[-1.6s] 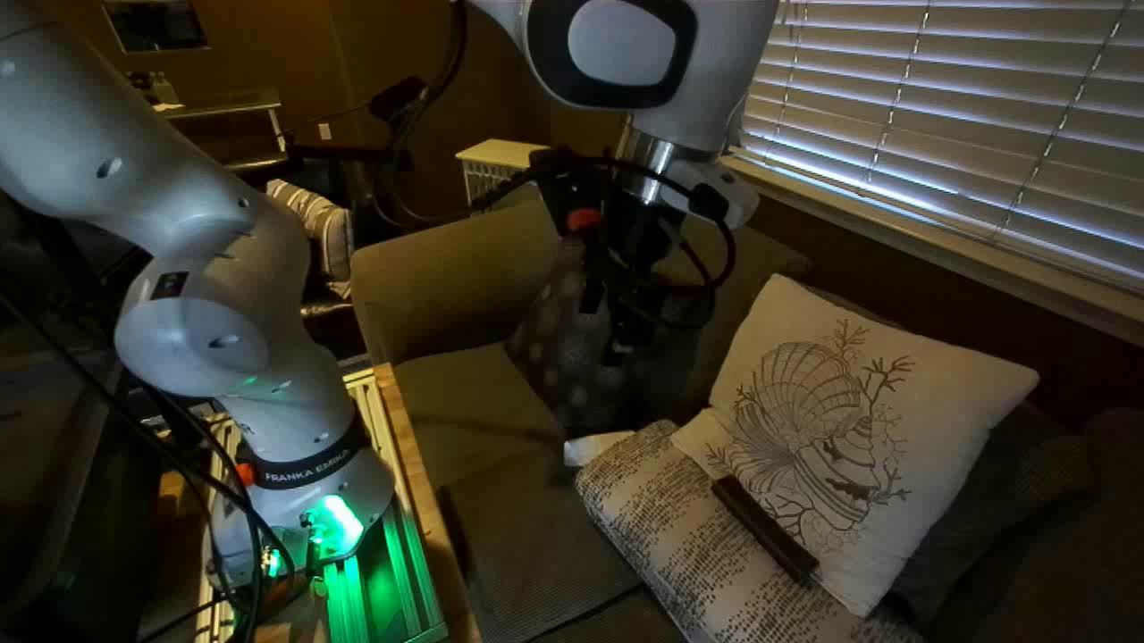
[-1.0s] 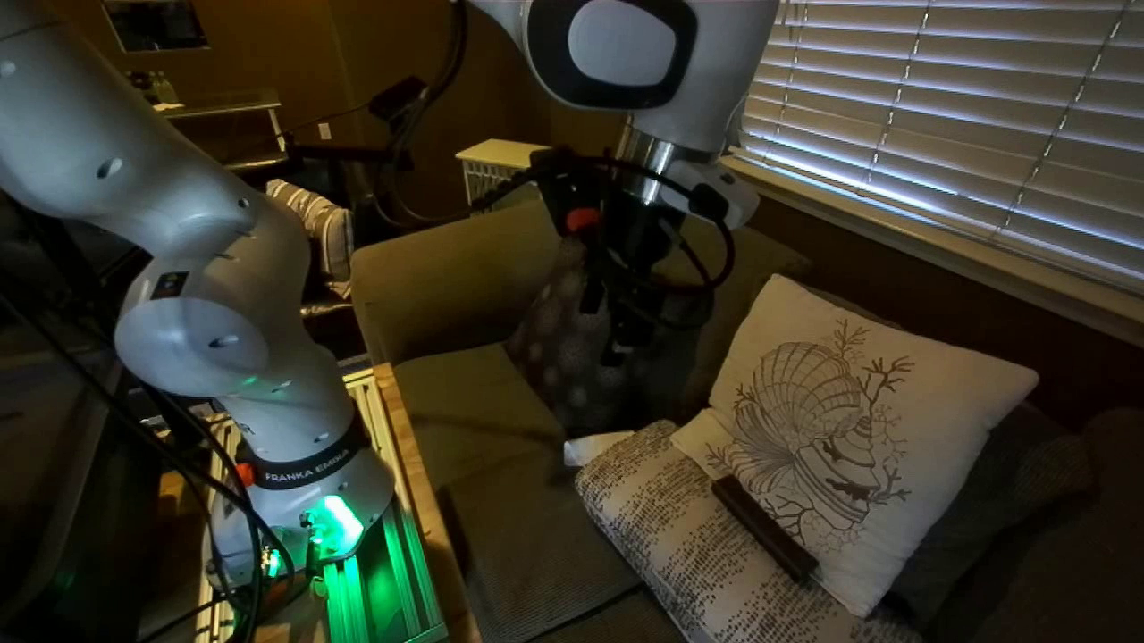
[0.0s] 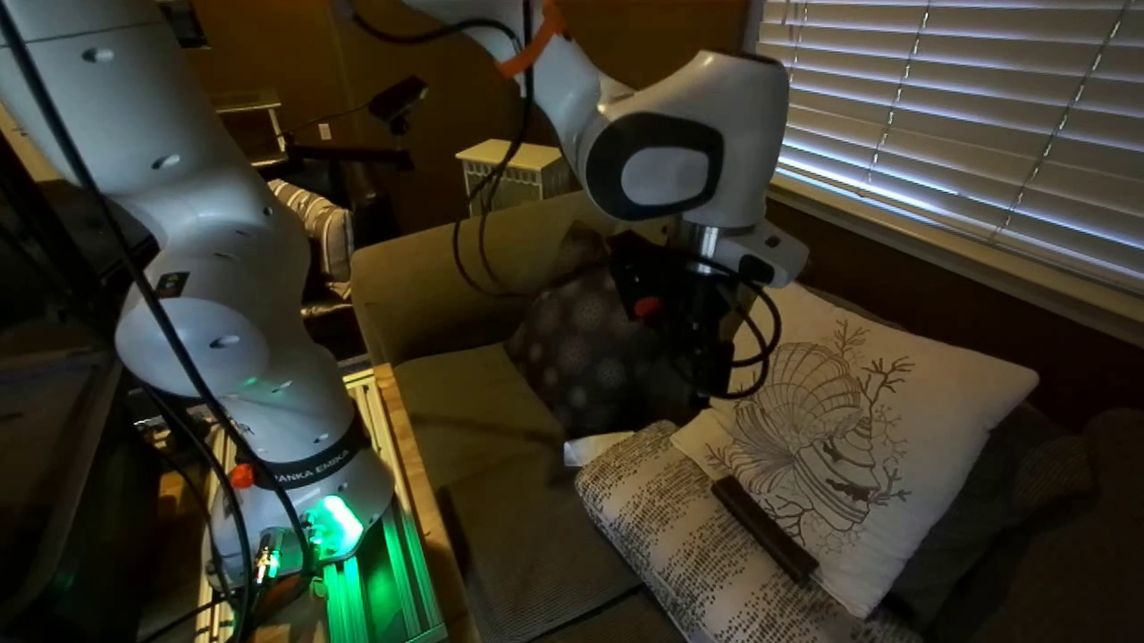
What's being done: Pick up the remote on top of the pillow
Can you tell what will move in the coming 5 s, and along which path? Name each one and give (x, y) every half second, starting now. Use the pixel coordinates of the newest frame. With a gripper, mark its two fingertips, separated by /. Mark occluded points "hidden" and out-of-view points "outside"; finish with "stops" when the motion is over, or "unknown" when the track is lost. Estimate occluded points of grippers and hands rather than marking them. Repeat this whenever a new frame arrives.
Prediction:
gripper: (700, 405)/(678, 360) (700, 422)/(681, 374) (702, 424)/(684, 376) (716, 440)/(702, 391) (729, 459)/(716, 412) (734, 473)/(726, 429) (739, 487)/(733, 443) (742, 506)/(737, 463) (742, 515)/(737, 473) (743, 522)/(739, 480) (740, 523)/(740, 482)

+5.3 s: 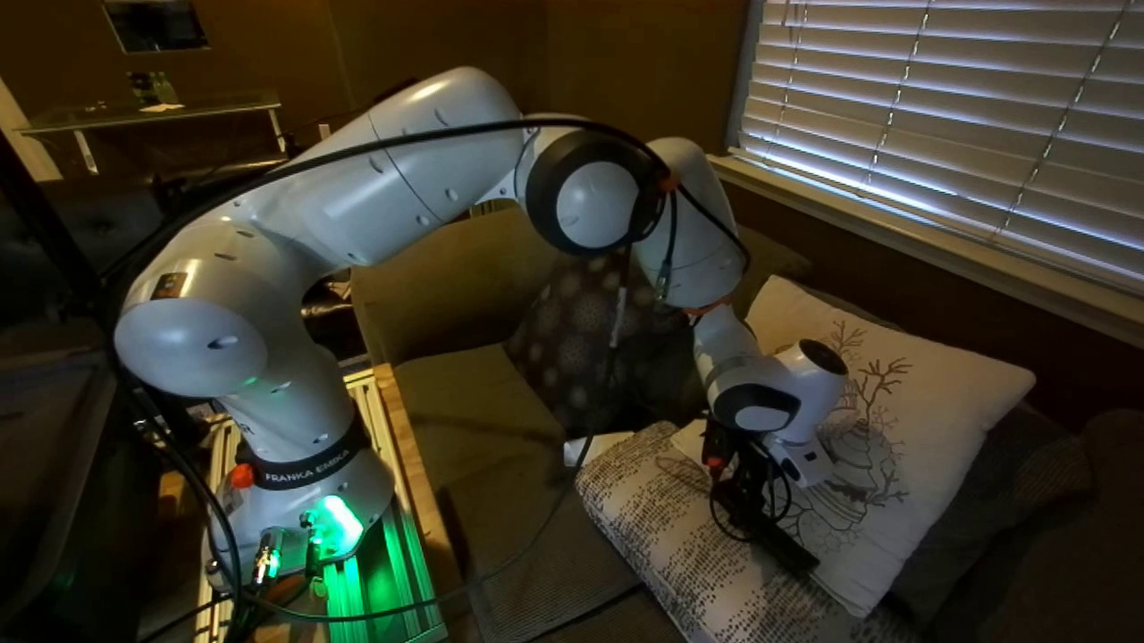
gripper: (735, 522)/(737, 484) (729, 518)/(730, 495) (742, 523)/(743, 484) (741, 527)/(742, 488) (741, 518)/(742, 494) (738, 515)/(740, 497) (725, 493)/(730, 460) (724, 490)/(730, 451) (746, 490)/(747, 448) (754, 488)/(748, 443) (744, 494)/(739, 448)

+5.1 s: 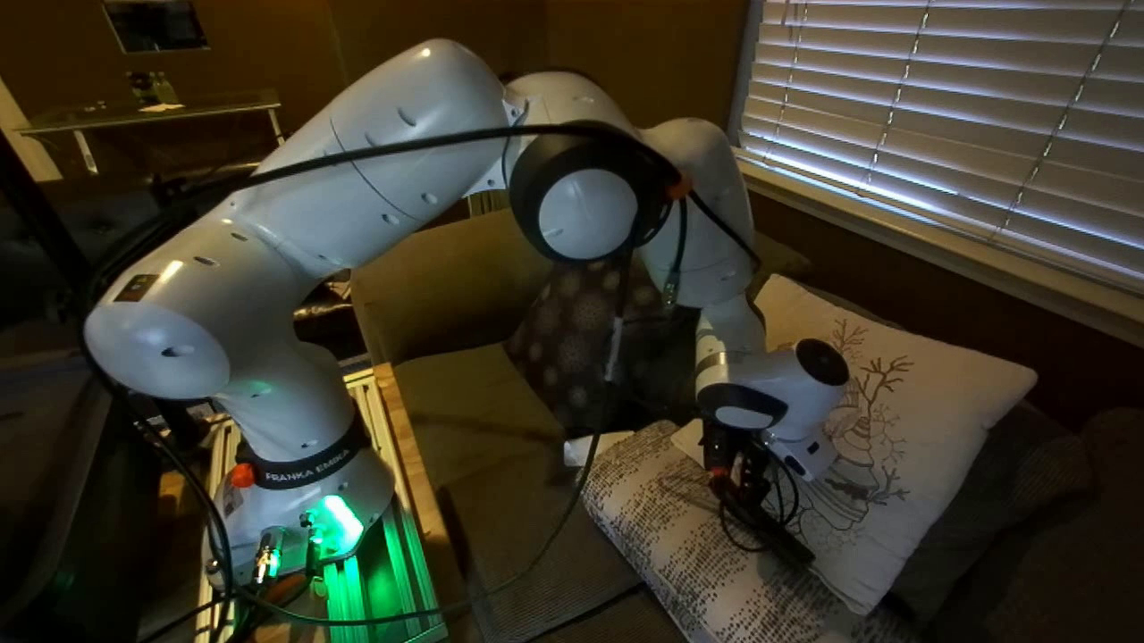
black remote control: (761, 522) (761, 522) (761, 522) (762, 522) (766, 522) (773, 520) (774, 521) (775, 520) (776, 518) (764, 488) (744, 434)
gripper: (739, 497)/(734, 452) (731, 507)/(732, 464) (723, 511)/(729, 471) (724, 516)/(729, 477) (730, 518)/(731, 479) (728, 513)/(729, 489) (728, 516)/(729, 486) (727, 509)/(728, 488) (724, 499)/(726, 482) (718, 462)/(724, 446) (708, 397)/(719, 383)

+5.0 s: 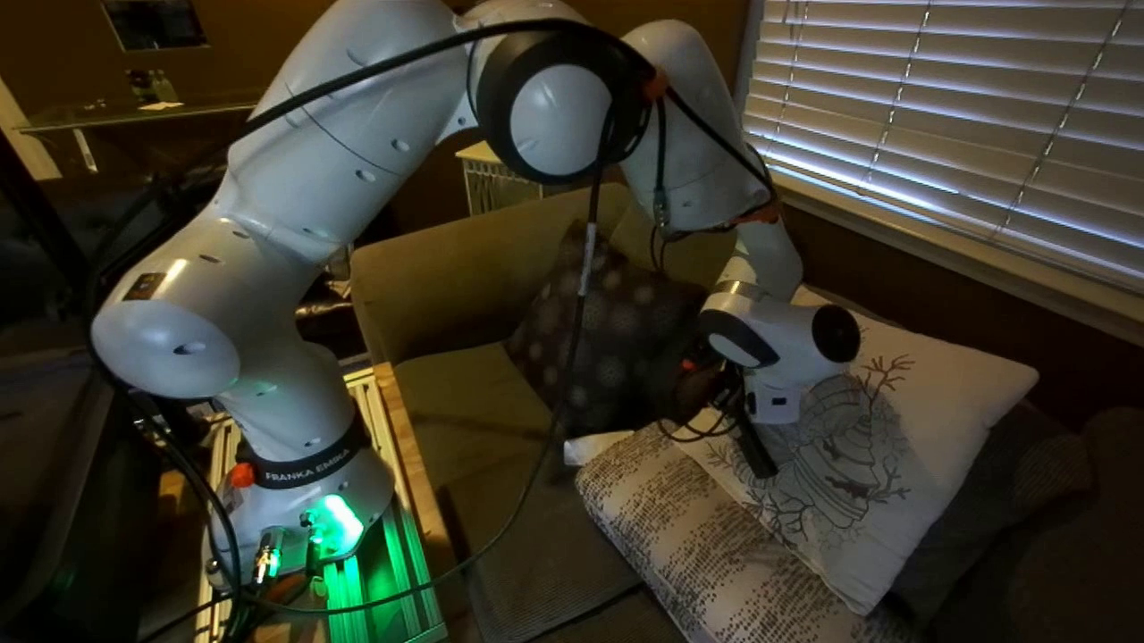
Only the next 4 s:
black remote control: (744, 434) (714, 432) (681, 443) (668, 443) stops
gripper: (708, 397)/(719, 383) (707, 376)/(724, 364) (706, 388)/(726, 378) (698, 420)/(730, 396) (670, 424)/(699, 392) (660, 435)/(677, 399) (672, 433)/(671, 394) (690, 417)/(679, 379) (684, 396)/(673, 359)

